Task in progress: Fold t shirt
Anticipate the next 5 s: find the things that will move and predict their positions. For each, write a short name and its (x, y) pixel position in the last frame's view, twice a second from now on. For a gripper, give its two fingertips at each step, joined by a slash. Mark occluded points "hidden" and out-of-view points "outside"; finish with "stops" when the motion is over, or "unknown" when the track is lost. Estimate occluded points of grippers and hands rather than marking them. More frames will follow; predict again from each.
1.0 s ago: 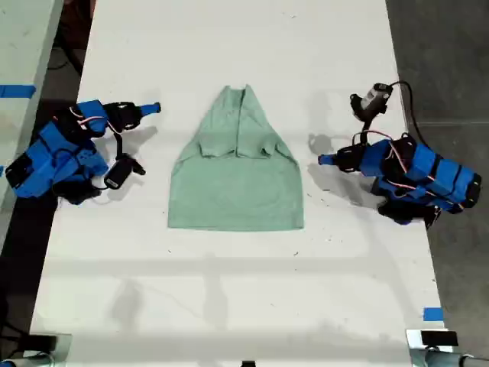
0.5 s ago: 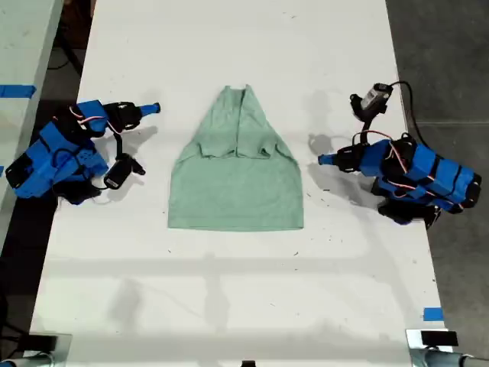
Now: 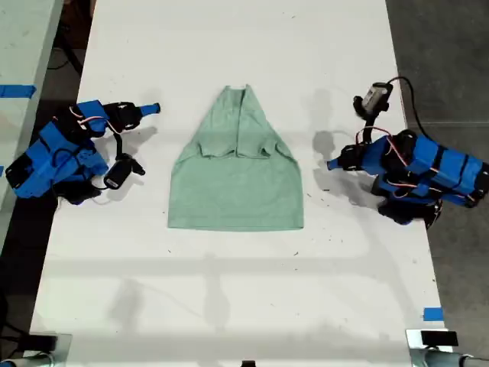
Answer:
robot's right gripper: (331, 165)/(330, 165) (317, 191)/(298, 191) (303, 195)/(289, 195) (309, 187)/(308, 187) (262, 185)/(261, 186) (254, 199)/(239, 205) (291, 154)/(282, 155) (333, 170)/(331, 170) stops

